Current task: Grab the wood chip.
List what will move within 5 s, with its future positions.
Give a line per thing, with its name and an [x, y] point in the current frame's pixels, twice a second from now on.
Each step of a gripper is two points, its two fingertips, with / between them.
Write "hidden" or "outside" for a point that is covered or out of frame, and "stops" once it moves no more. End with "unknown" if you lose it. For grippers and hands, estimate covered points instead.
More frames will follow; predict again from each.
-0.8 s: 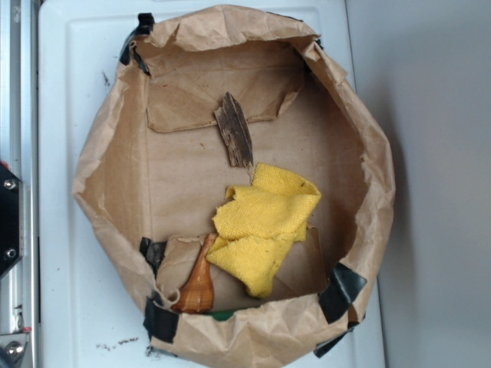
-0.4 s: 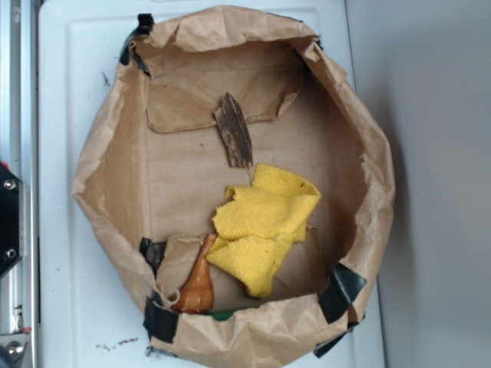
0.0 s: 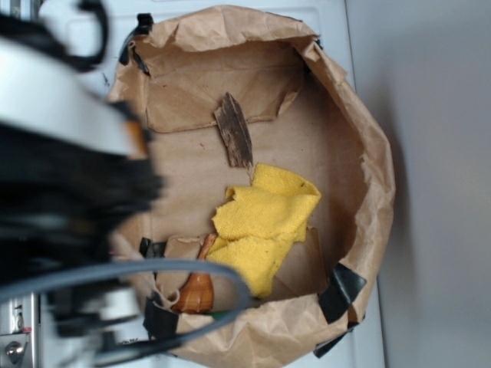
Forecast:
black robot gripper: [100, 230]/[132, 299] [239, 194]/[270, 260] [239, 178]/[277, 235] [239, 161]/[285, 211] [239, 144]/[292, 186] [223, 129]/[274, 165] [208, 116]/[261, 143] [209, 123]/[260, 146] [219, 138]/[268, 161] [221, 141]/[271, 164] [225, 149]/[261, 166]

